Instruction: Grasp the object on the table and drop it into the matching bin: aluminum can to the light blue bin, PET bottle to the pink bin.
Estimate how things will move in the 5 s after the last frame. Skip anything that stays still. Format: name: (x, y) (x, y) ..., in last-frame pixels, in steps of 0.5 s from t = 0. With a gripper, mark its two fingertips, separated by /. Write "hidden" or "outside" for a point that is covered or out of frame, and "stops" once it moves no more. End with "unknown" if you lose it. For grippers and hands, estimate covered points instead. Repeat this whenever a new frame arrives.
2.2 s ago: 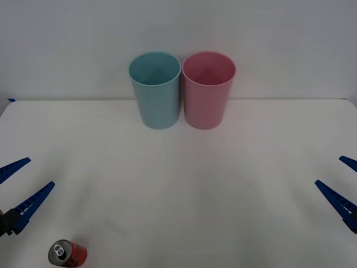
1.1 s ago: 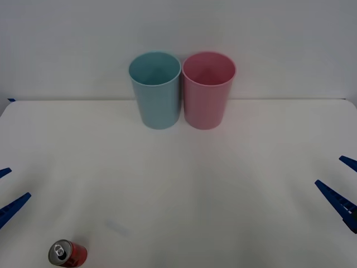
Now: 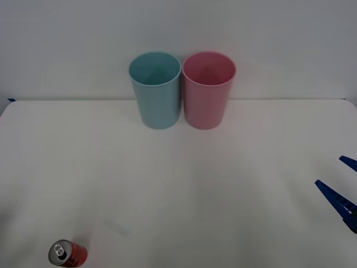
red aluminum soda can: (68, 254) (68, 254) (68, 254) (68, 254) (68, 254) (68, 254) (68, 254) (64, 253) (57, 251) (52, 233) (50, 200)
robot's left gripper: outside outside/(6, 232) outside/(21, 239) outside/(38, 245) outside/(51, 239) outside/(64, 235) outside/(71, 232) (77, 255)/(73, 243) (69, 248)/(68, 246) (64, 230)/(63, 228) (61, 195)/(59, 193)

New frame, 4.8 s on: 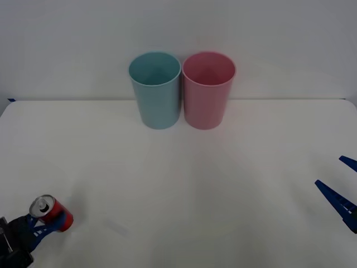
red aluminum soda can: (51, 213) (46, 180) (45, 142) (65, 98) (95, 59) (120, 37) (139, 29) (142, 28) hidden hidden hidden
robot's left gripper: (62, 209)/(61, 207) (55, 174)/(54, 173) (52, 135)/(51, 134) (68, 92)/(66, 91) (103, 50)/(102, 50) (127, 32)/(125, 31) (147, 23)/(145, 22) (150, 24)/(144, 22) (160, 29)/(135, 21) (150, 35)/(124, 26) (116, 53)/(90, 42)

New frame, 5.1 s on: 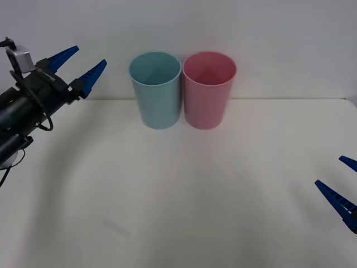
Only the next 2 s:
robot's left gripper: (103, 61)/(77, 48) (56, 104)/(30, 84) (14, 146)/outside (1, 180)/outside (1, 192)/outside

